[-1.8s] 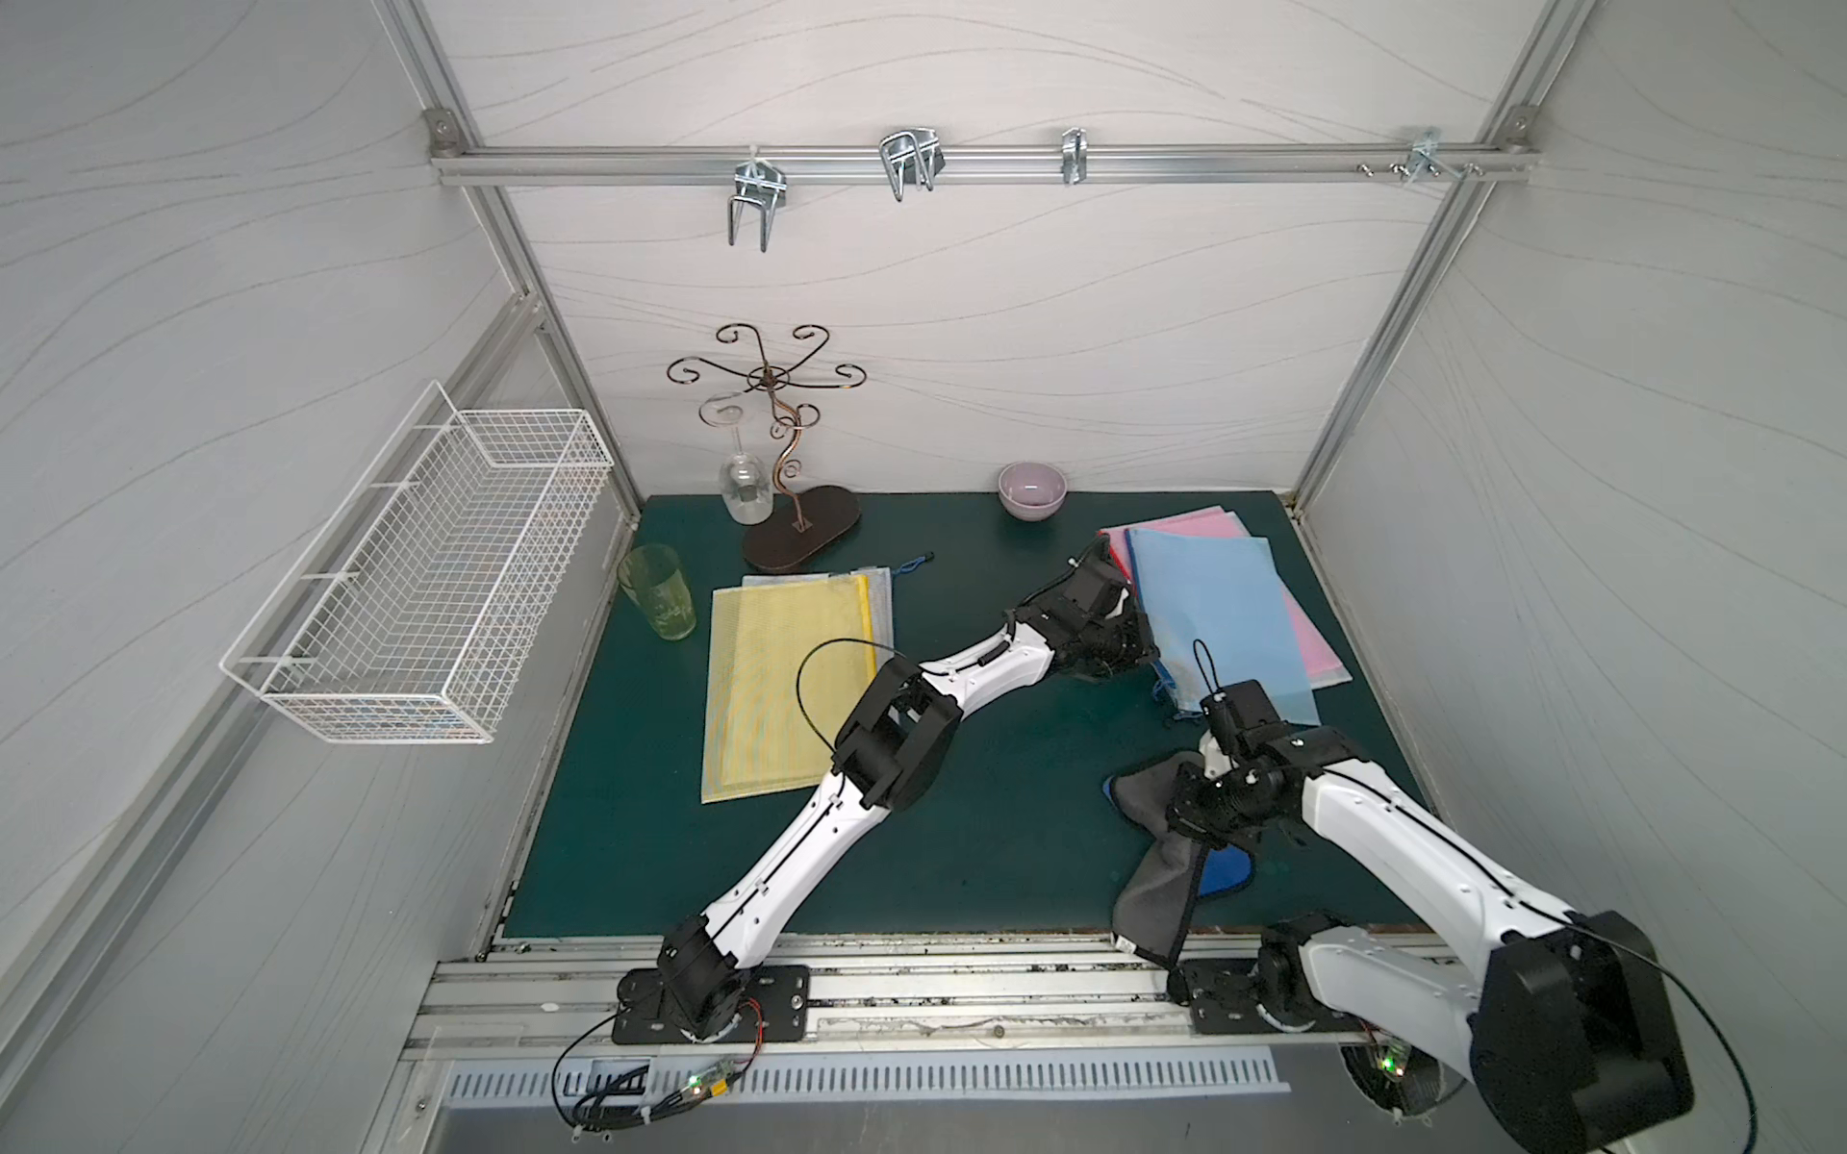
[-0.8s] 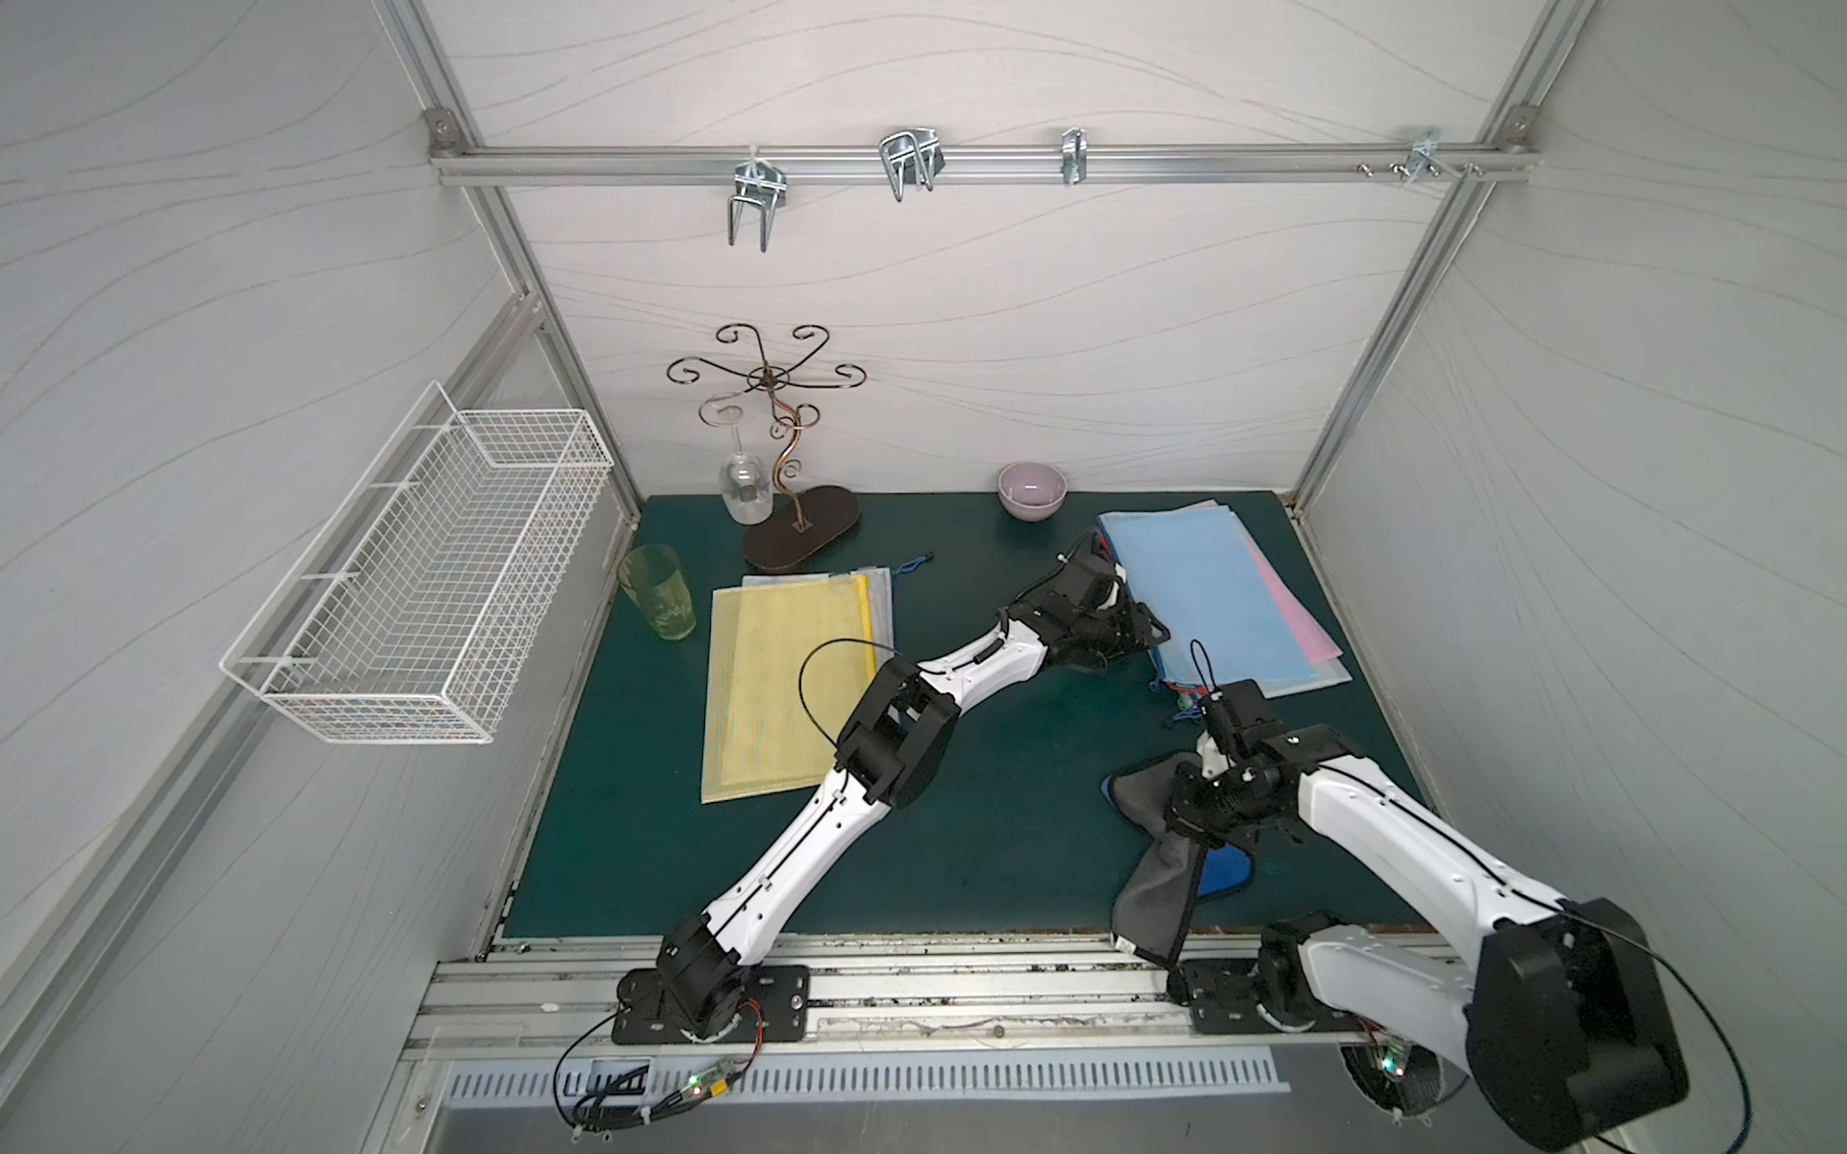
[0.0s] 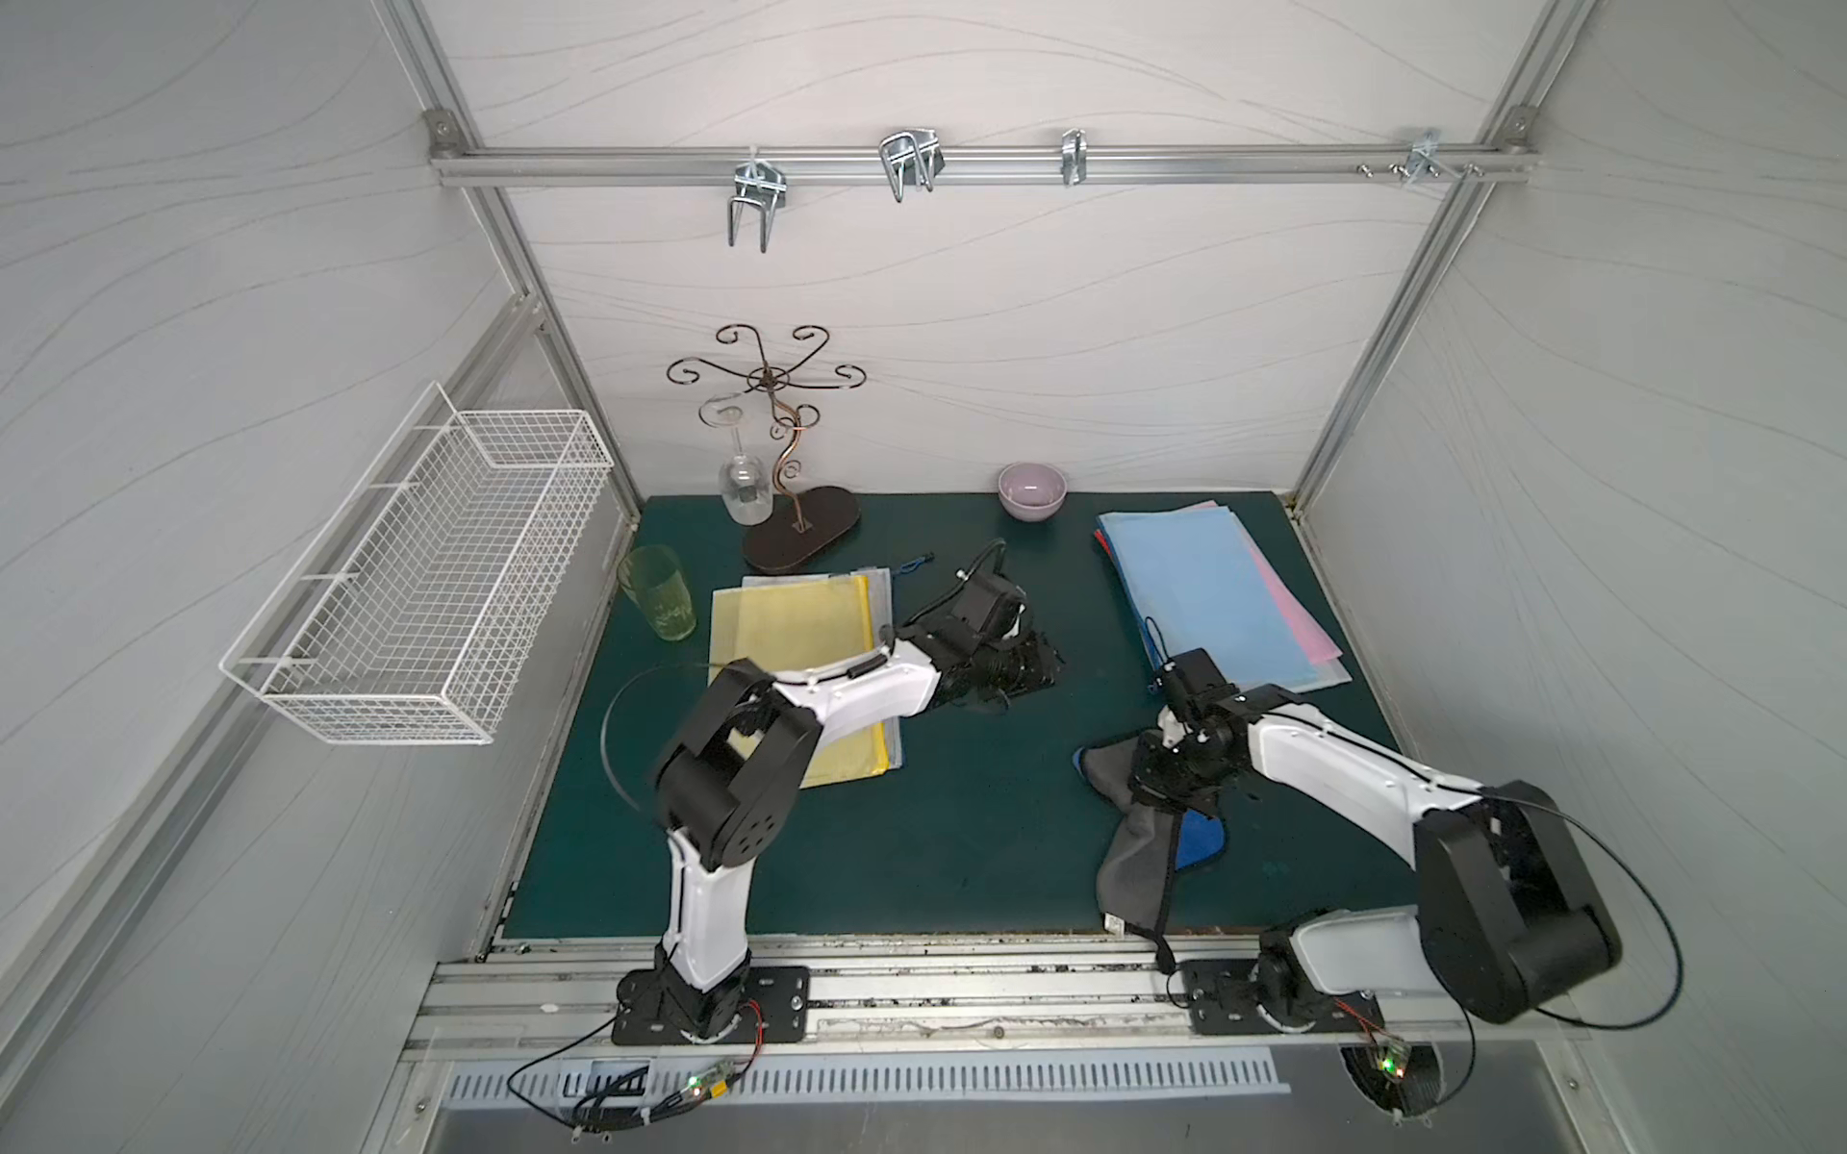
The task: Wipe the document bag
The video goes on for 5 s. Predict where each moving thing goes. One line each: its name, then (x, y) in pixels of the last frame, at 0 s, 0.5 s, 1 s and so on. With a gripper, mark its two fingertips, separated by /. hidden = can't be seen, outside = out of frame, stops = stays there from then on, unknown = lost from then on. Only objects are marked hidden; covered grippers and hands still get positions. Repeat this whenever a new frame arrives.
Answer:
gray and blue cleaning cloth: (1149, 825) (1105, 799) (1099, 782) (1106, 784) (1100, 789) (1090, 795) stops
robot's left gripper: (1043, 680)/(1074, 670) (1049, 808)/(1083, 805) (1057, 808)/(1089, 805) (1061, 808)/(1074, 807) (1062, 809)/(1074, 808) (1039, 813)/(1079, 814) (1030, 798)/(1072, 799) (1012, 779)/(1053, 777) (986, 780)/(1028, 775) (882, 753)/(934, 736) (840, 745)/(888, 738)
robot's right gripper: (1133, 801)/(1136, 803) (1066, 756)/(1082, 765) (1067, 743)/(1082, 753) (1092, 725)/(1116, 742) (1122, 684)/(1152, 704) (1111, 654)/(1120, 658) (1139, 645)/(1148, 648) (1159, 648)/(1168, 650) (1145, 653)/(1155, 655) (1119, 653)/(1155, 658) (1031, 691)/(1097, 692)

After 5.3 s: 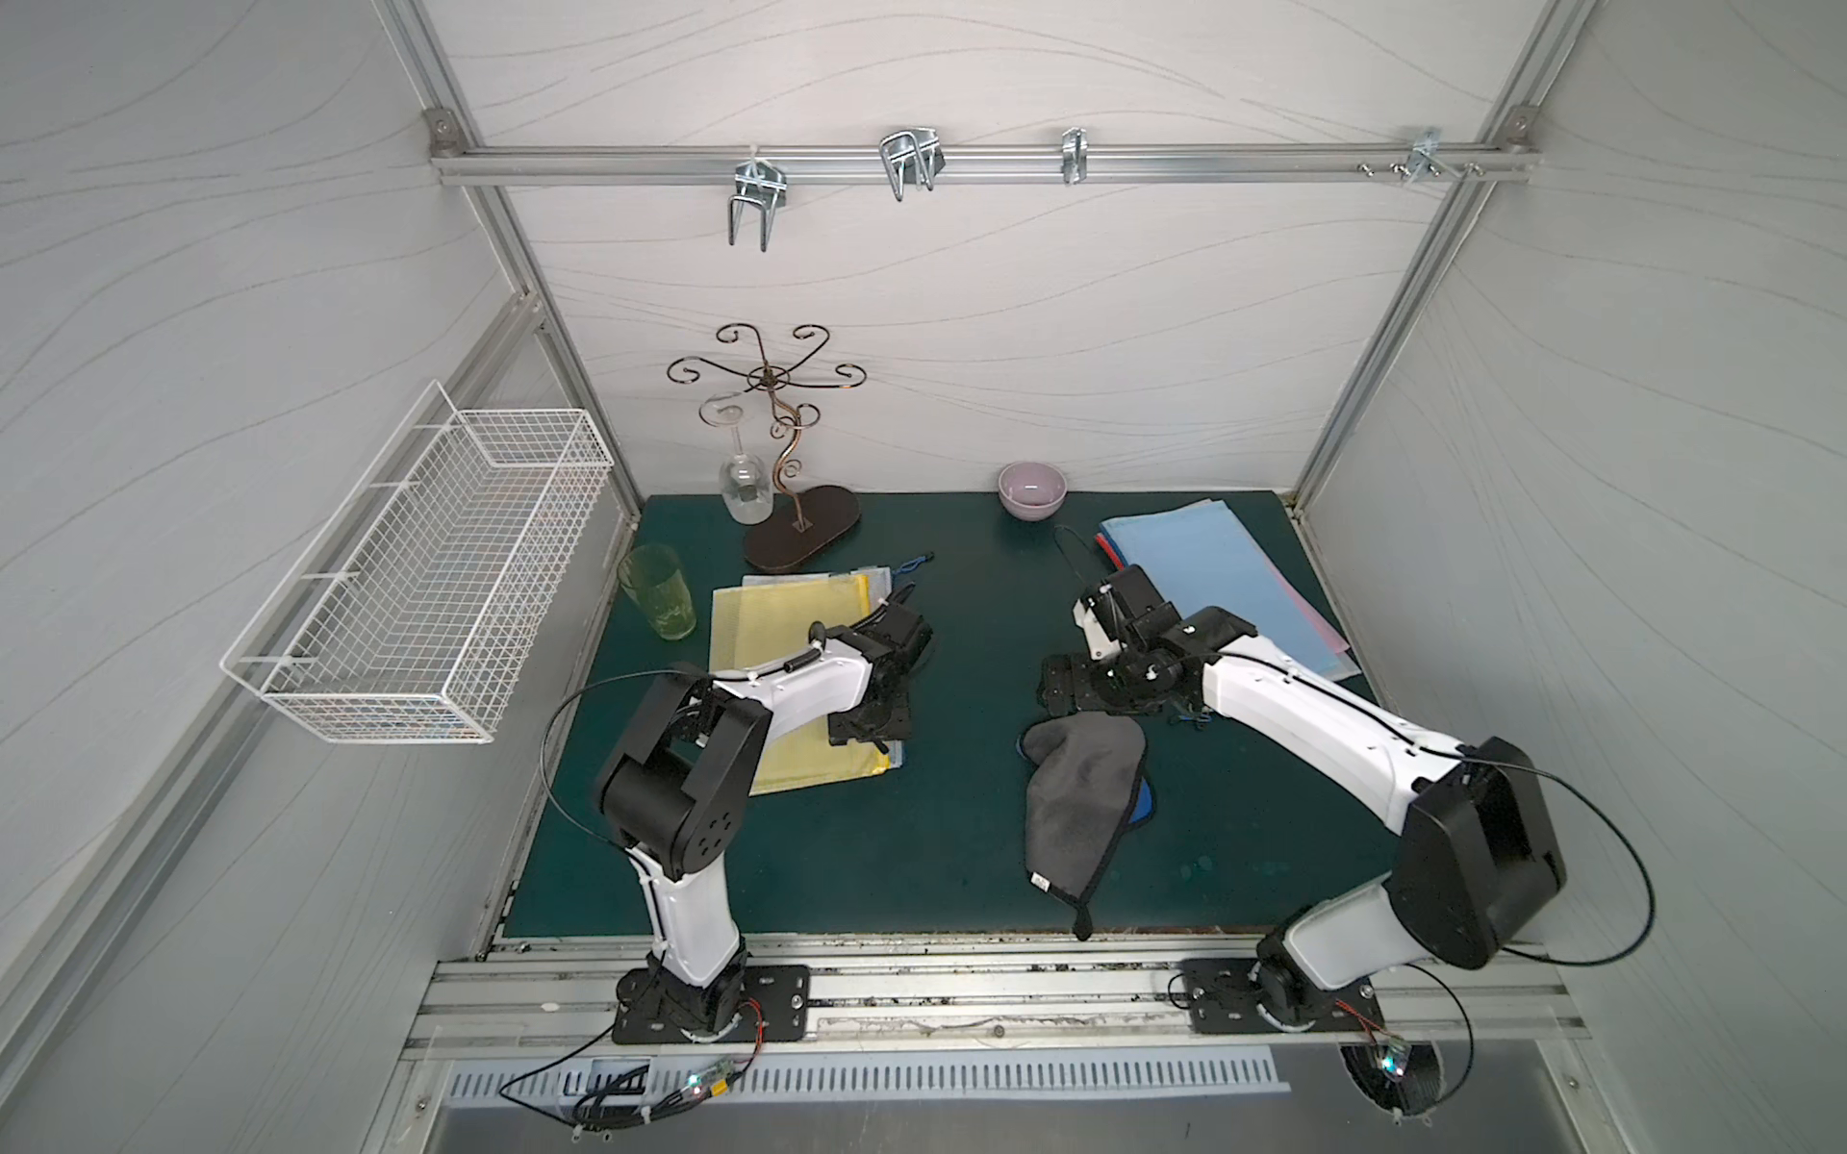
yellow mesh document bag: (794, 681) (788, 681) (830, 690) (872, 699) (922, 710) (973, 721) (1005, 727) stops
gray and blue cleaning cloth: (1085, 796) (1085, 799) (1080, 802) (1075, 804) (1100, 790) (1132, 770) (1104, 745) (987, 710) (998, 756) (1032, 713) (981, 694)
robot's left gripper: (848, 732)/(890, 729) (863, 728)/(869, 728) (867, 719)/(867, 719) (936, 735)/(936, 735) (1023, 779)/(1023, 779) (1081, 771)/(1112, 765) (1015, 788)/(1019, 786) (967, 805)/(967, 805) stops
robot's right gripper: (1038, 698)/(1105, 699) (1046, 710)/(1111, 712) (1055, 738)/(1122, 737) (1077, 760)/(1099, 760) (1155, 719)/(1159, 720) (1183, 719)/(1188, 720) (1109, 707)/(1113, 707) (985, 667)/(989, 667) (1001, 733)/(1005, 733) (1076, 699)/(1080, 699) (962, 669)/(965, 669)

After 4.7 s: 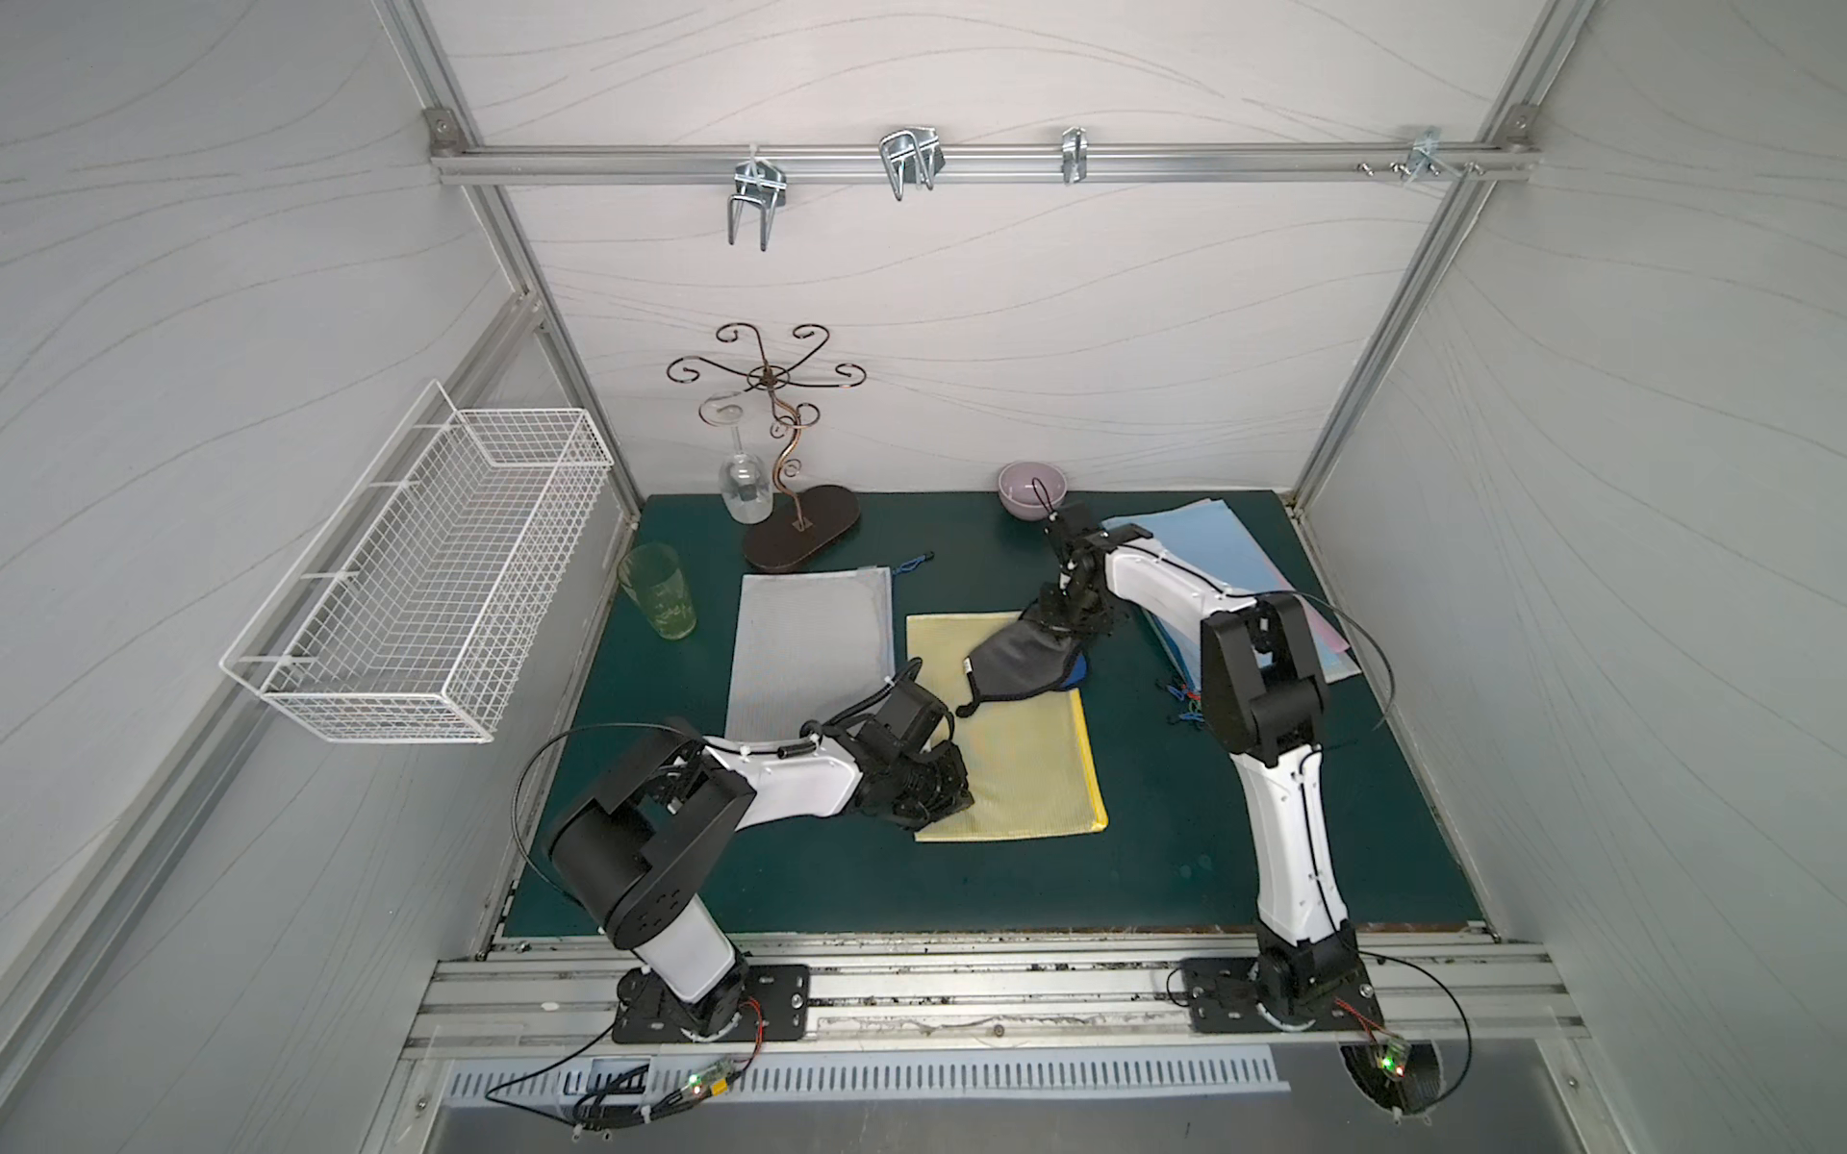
yellow mesh document bag: (1001, 724) (993, 724) (993, 722) (993, 721) (993, 721) (993, 721) (993, 721) (993, 721) (1009, 717) (1033, 711) (1117, 640)
gray and blue cleaning cloth: (1027, 658) (950, 718) (976, 776) (1018, 815) (1106, 831) (1137, 834) (1151, 834) stops
robot's left gripper: (969, 800)/(969, 800) (969, 800)/(969, 800) (958, 805)/(962, 803) (968, 774)/(972, 772) (968, 777)/(974, 774) (1047, 761)/(1086, 763) (1066, 768)/(1125, 780) (1067, 773)/(1105, 788) (1069, 781)/(1078, 785) (1056, 785)/(1056, 785) (1115, 608)/(1115, 608)
robot's right gripper: (1055, 634)/(1058, 635) (949, 697)/(952, 697) (997, 764)/(1000, 763) (1036, 782)/(1040, 781) (1157, 793)/(1169, 795) (1171, 801)/(1233, 827) (1164, 796)/(1224, 825) (1173, 776)/(1228, 810) stops

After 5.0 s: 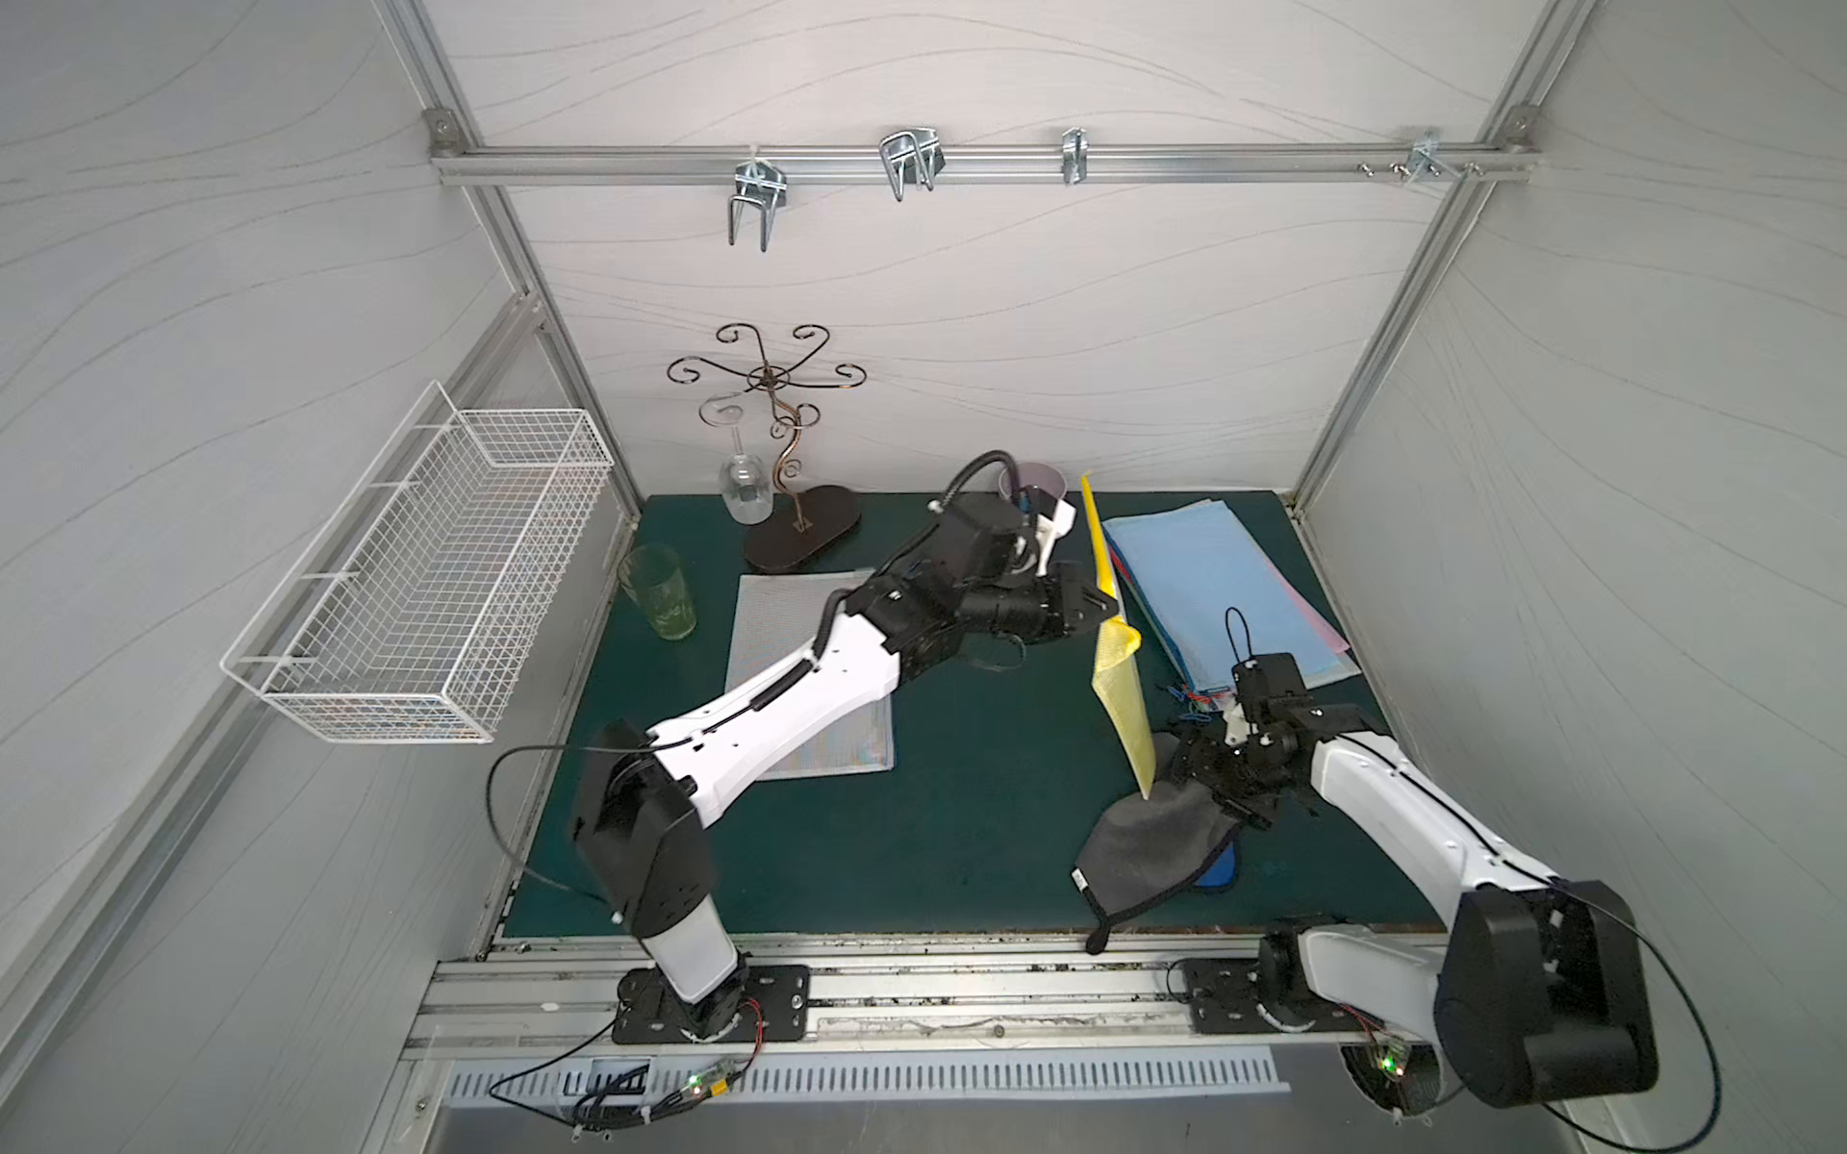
yellow mesh document bag: (1117, 640) (1059, 718) (1059, 721) (1057, 727) (1058, 732) (1059, 733) (1058, 731) (1059, 731) (1052, 727) (1028, 711) (1003, 696)
gray and blue cleaning cloth: (1160, 834) (1160, 834) (1149, 842) (1134, 805) (1099, 782) (1045, 760) (1017, 759) (1039, 743) (1082, 722) (1089, 761) (1095, 800)
robot's left gripper: (1115, 608)/(1115, 608) (981, 742)/(981, 742) (981, 753)/(999, 733) (945, 759)/(959, 752) (992, 775)/(993, 775) (976, 802)/(976, 802) (975, 808)/(975, 808) (975, 808)/(975, 808) (975, 807)/(975, 807) (961, 806)/(961, 806) (956, 803)/(956, 803)
robot's right gripper: (1164, 775)/(1216, 807) (1159, 778)/(1208, 807) (1165, 781)/(1197, 795) (1165, 755)/(1170, 757) (1074, 729)/(1078, 730) (1020, 707)/(1025, 708) (979, 796)/(984, 796) (1011, 636)/(1015, 637) (1091, 765)/(1096, 766) (1065, 725)/(1069, 726) (1054, 724)/(1058, 725)

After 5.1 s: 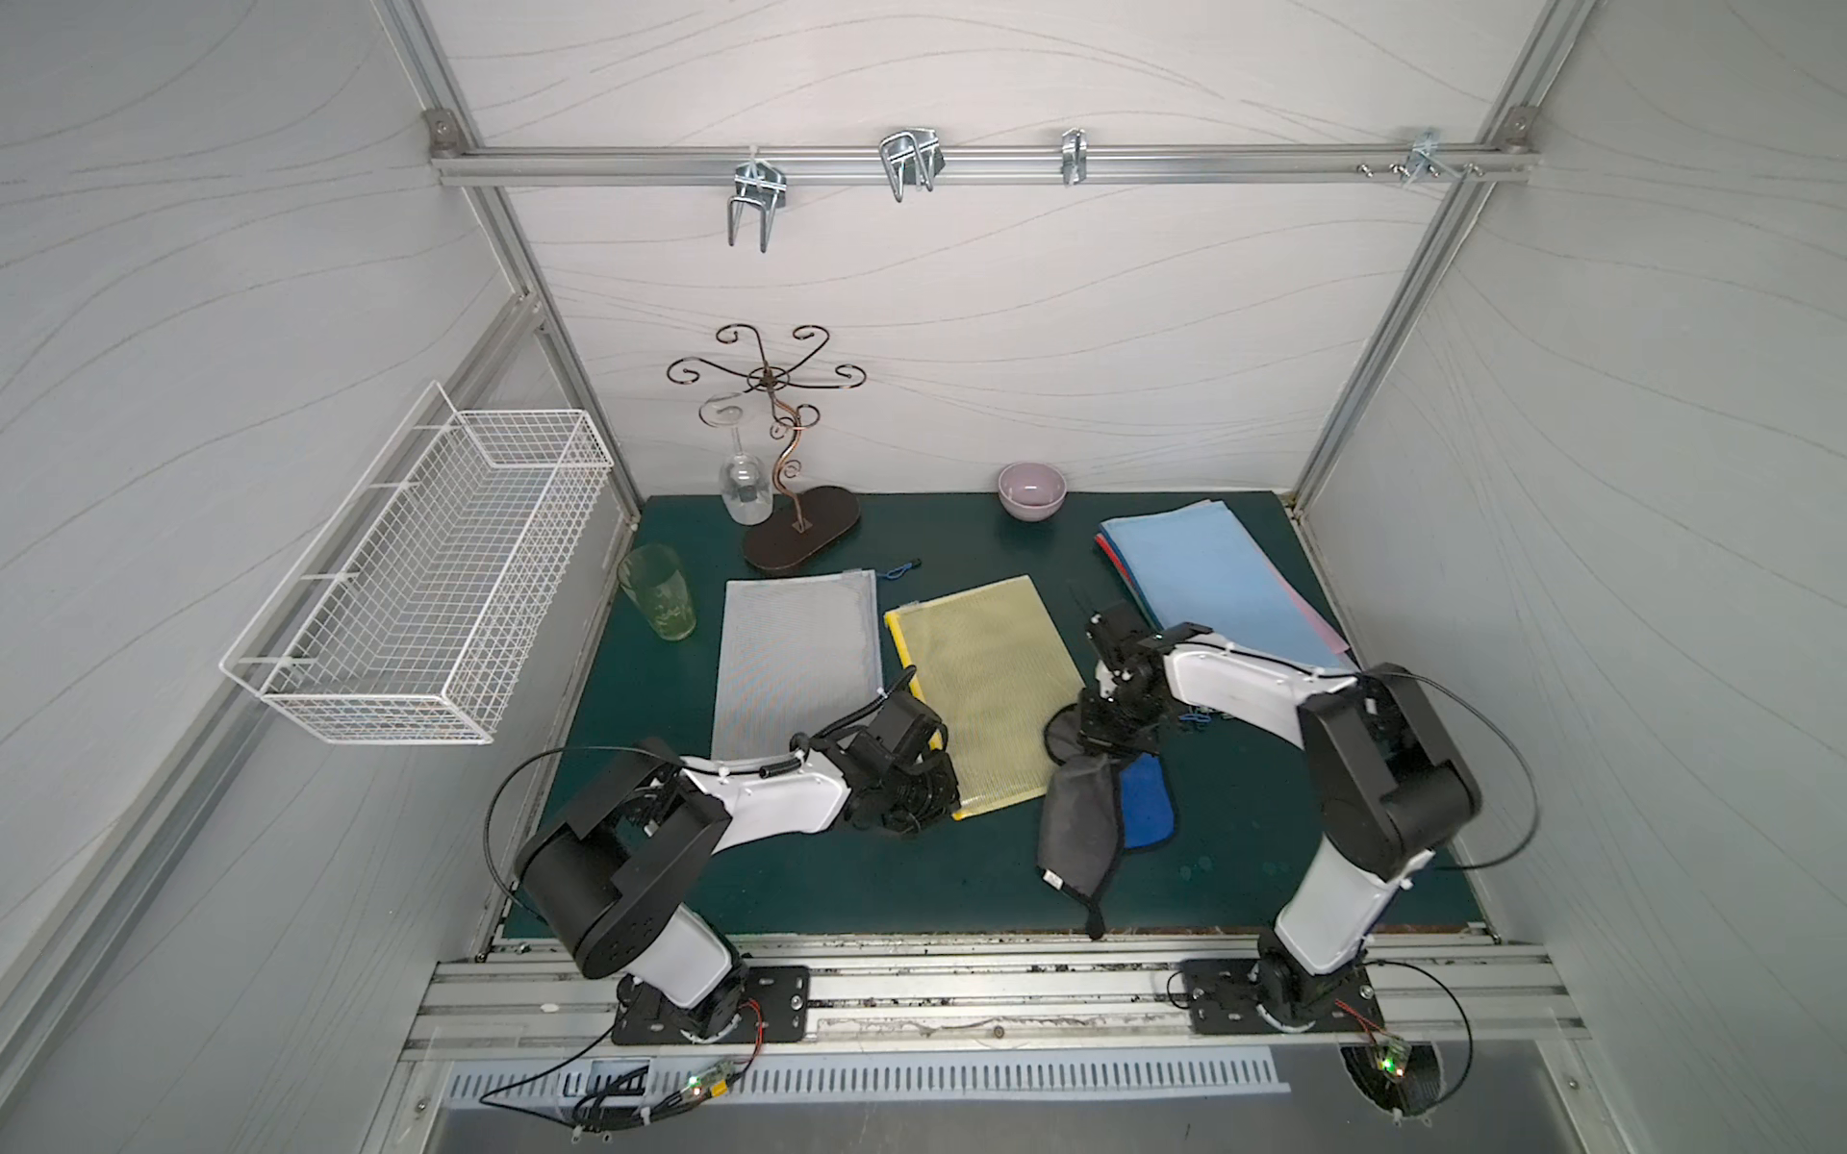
gray and blue cleaning cloth: (1097, 808) (1132, 824) (1156, 827) (1166, 816) stops
robot's left gripper: (956, 803)/(956, 803) (1001, 779)/(1005, 778) (1118, 809)/(1127, 809) (1139, 844)/(1147, 843) (1129, 842)/(1137, 839) (1106, 825)/(1131, 820) (1029, 788)/(1051, 778) (1002, 763)/(1026, 756) stops
robot's right gripper: (1088, 750)/(1092, 752) (1118, 760)/(1186, 792) (1149, 746)/(1213, 790) (1173, 741)/(1230, 796) (1223, 690)/(1277, 753) (1159, 674)/(1193, 701) (1094, 730)/(1123, 743) (1082, 732)/(1115, 742) (1045, 722)/(1076, 738) (1037, 722)/(1072, 753) (1061, 714)/(1095, 747)

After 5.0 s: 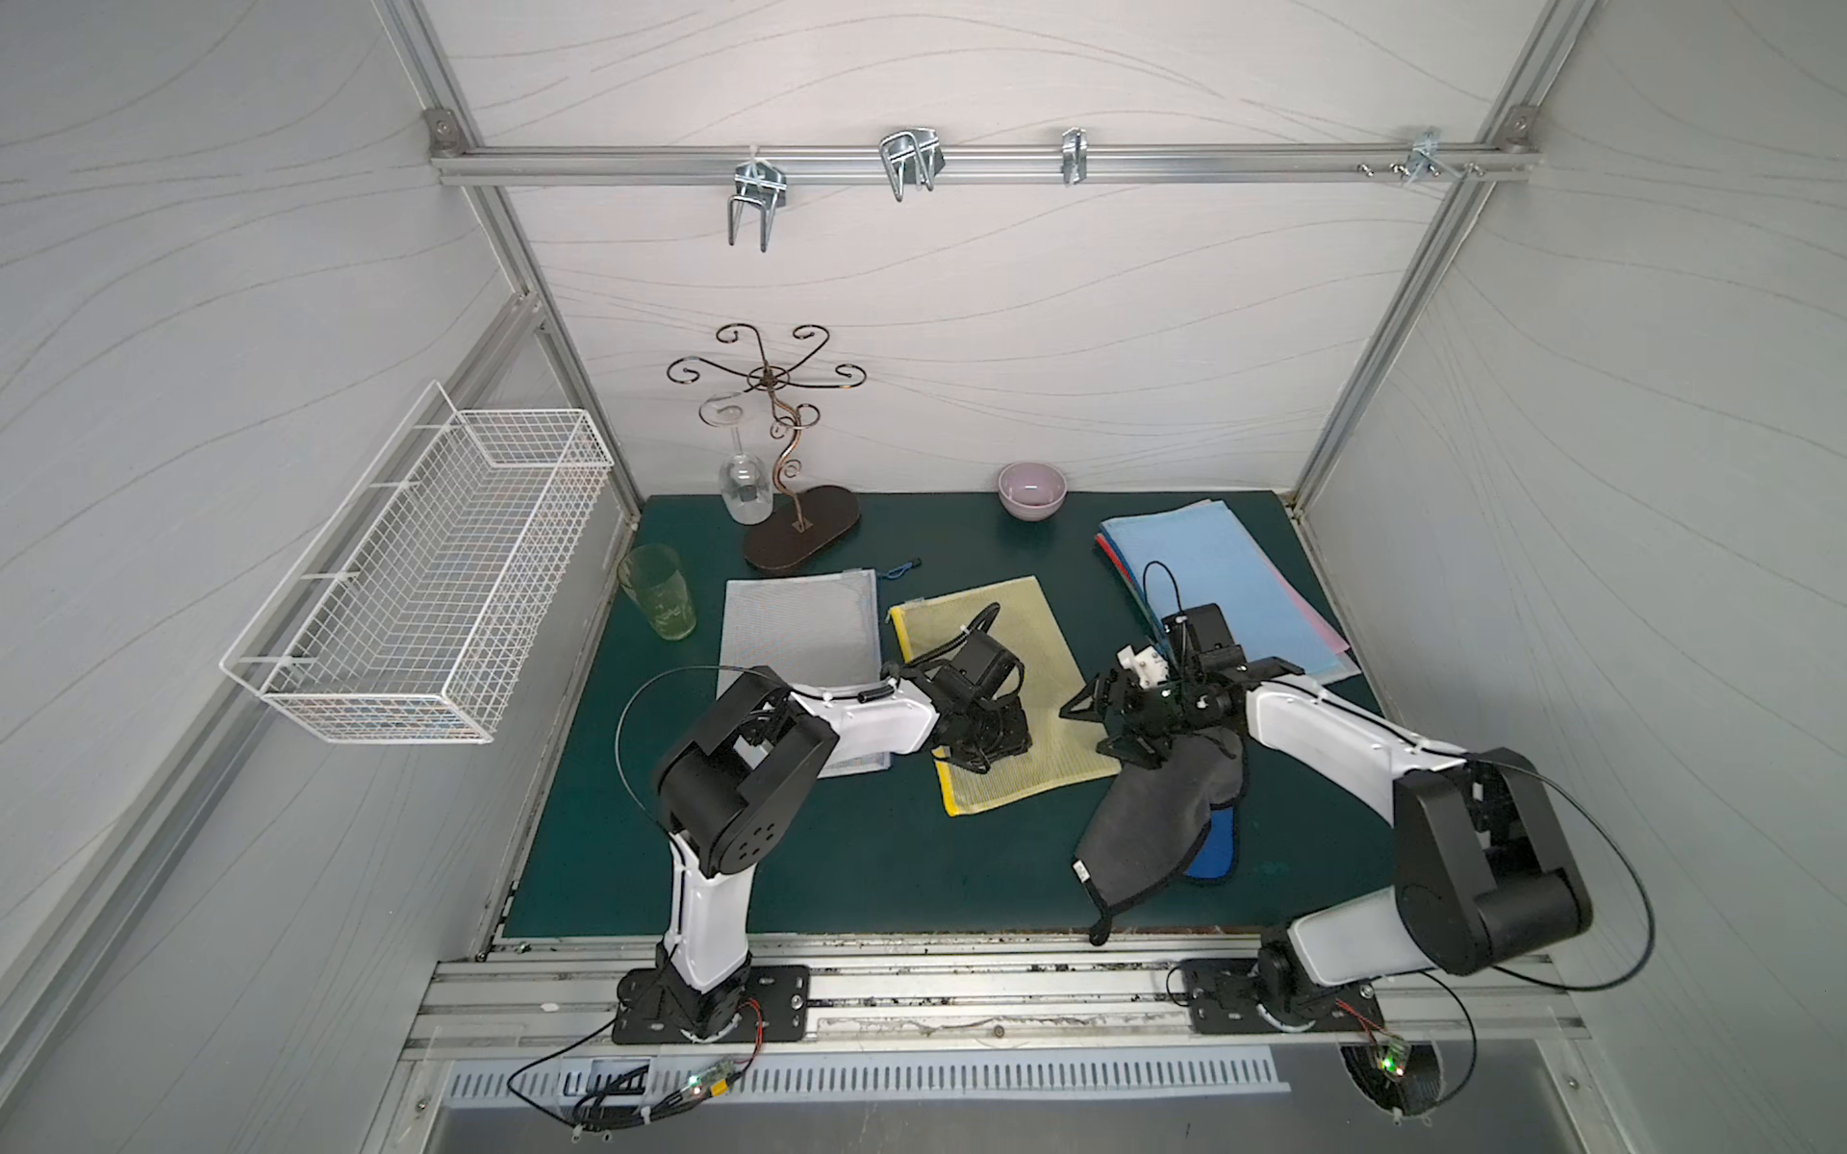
yellow mesh document bag: (1001, 692) (1001, 692) (1001, 692) (999, 686) (1011, 682) (1025, 678) (1097, 641) (1170, 604) (1203, 592) stops
robot's left gripper: (1010, 751)/(1031, 744) (1012, 750)/(1032, 743) (1014, 749)/(1034, 743) (1016, 749)/(1036, 743) (1017, 748)/(1036, 742) (1009, 755)/(1029, 749) (992, 741)/(1014, 734) (972, 758)/(994, 751) (970, 762)/(991, 755) (969, 765)/(990, 758) (961, 776)/(982, 768)
robot's right gripper: (1061, 714)/(1095, 747) (1086, 739)/(1124, 769) (1086, 712)/(1129, 733) (1038, 705)/(1069, 725) (1053, 724)/(1063, 736) (1075, 719)/(1077, 720) (1180, 633)/(1182, 633) (1236, 601)/(1237, 600) (1254, 616)/(1260, 613) (1236, 618)/(1294, 592) (1151, 602)/(1194, 588)

